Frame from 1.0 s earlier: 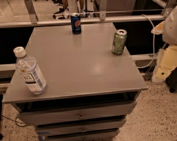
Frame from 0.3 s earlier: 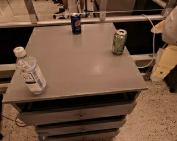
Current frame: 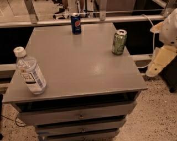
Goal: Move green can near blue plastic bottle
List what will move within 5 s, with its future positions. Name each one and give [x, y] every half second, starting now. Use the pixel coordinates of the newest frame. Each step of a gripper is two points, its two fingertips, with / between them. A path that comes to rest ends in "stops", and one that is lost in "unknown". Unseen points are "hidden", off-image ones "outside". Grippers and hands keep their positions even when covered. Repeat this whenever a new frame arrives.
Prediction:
green soda can: [119, 42] [119, 42] [119, 42] [119, 42] [119, 42] [119, 41] [118, 37] [118, 32] [115, 31] [99, 32] [84, 38]
robot gripper: [148, 74]/[150, 30] [140, 65]/[149, 29] [131, 59]/[143, 29] [122, 55]/[136, 31] [113, 50]/[125, 33] [112, 45]/[118, 34] [111, 39]/[115, 30] [111, 35]/[115, 24] [108, 34]/[112, 23] [91, 36]/[96, 24] [76, 41]/[81, 29]

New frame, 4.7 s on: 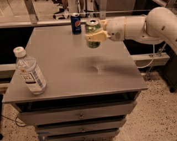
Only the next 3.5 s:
green soda can: [93, 33] [80, 40] [71, 49] [64, 58] [60, 64] [57, 67] [56, 69] [56, 71]
robot gripper: [85, 37]/[90, 25] [72, 44]/[76, 32] [62, 52]/[67, 40] [55, 61]/[61, 49] [50, 68]/[56, 55] [48, 71]/[53, 58] [46, 73]/[52, 58] [48, 83]/[56, 53]

